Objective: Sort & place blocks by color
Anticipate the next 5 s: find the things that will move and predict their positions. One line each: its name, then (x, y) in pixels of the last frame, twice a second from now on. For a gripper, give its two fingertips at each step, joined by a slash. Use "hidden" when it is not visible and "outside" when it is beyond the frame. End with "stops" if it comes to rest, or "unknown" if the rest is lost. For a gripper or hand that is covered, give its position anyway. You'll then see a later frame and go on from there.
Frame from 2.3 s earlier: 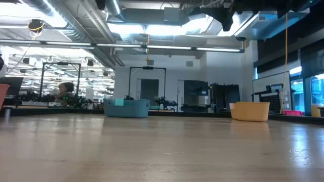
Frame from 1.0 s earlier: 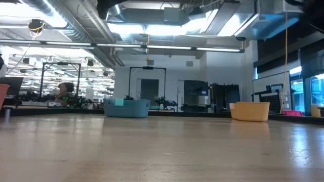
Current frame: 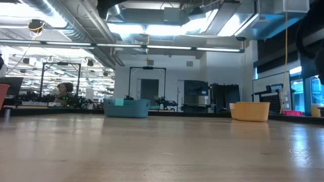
purple block: hidden hidden (267, 41) (179, 12) (176, 13) (214, 54) (252, 96) (255, 107) hidden hidden hidden
robot's right gripper: outside outside (257, 47)/(261, 58) (175, 6)/(174, 14) (174, 7)/(174, 14) (209, 51)/(212, 53) (248, 98)/(253, 99) (248, 107)/(256, 108) (233, 94)/(245, 97) (217, 21)/(220, 35) outside/(219, 6)

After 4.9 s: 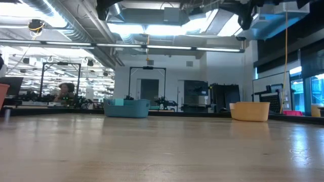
red block: hidden hidden hidden hidden hidden hidden hidden hidden (139, 7) (138, 3) (152, 1)
robot's right gripper: outside/(219, 8) outside outside outside outside outside outside (257, 80)/(250, 85) outside/(138, 4) outside outside

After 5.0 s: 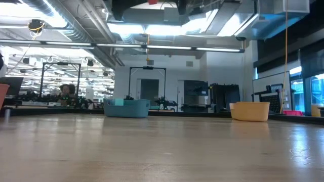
robot's left gripper: outside (154, 7)/outside outside outside outside outside outside outside outside stops
robot's right gripper: outside outside outside outside outside outside outside outside outside/(203, 2) outside outside

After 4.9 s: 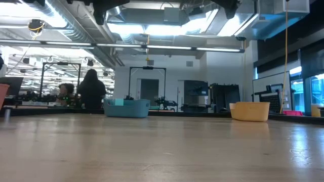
robot's left gripper: outside outside (91, 10)/outside outside outside outside (6, 19)/outside outside outside outside outside

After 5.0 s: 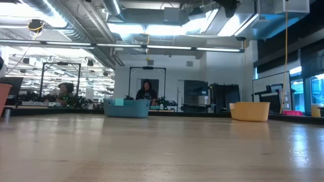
robot's left gripper: outside outside (95, 5)/(95, 5) (87, 23)/(87, 23) (87, 32)/(87, 32) (86, 39)/(86, 39) stops
robot's right gripper: outside outside outside outside outside outside/(206, 1) outside (252, 9)/(252, 9) (258, 16)/(258, 16) (253, 29)/(253, 29) (252, 48)/(252, 48)

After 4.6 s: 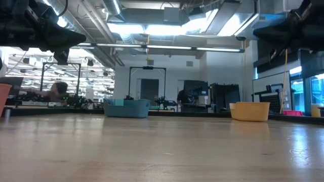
robot's left gripper: (86, 39)/(86, 39) (86, 39)/(86, 39) (86, 39)/(86, 39) (86, 39)/(86, 39) (85, 47)/(85, 47) stops
robot's right gripper: (252, 33)/(252, 33) (253, 47)/(253, 47) stops

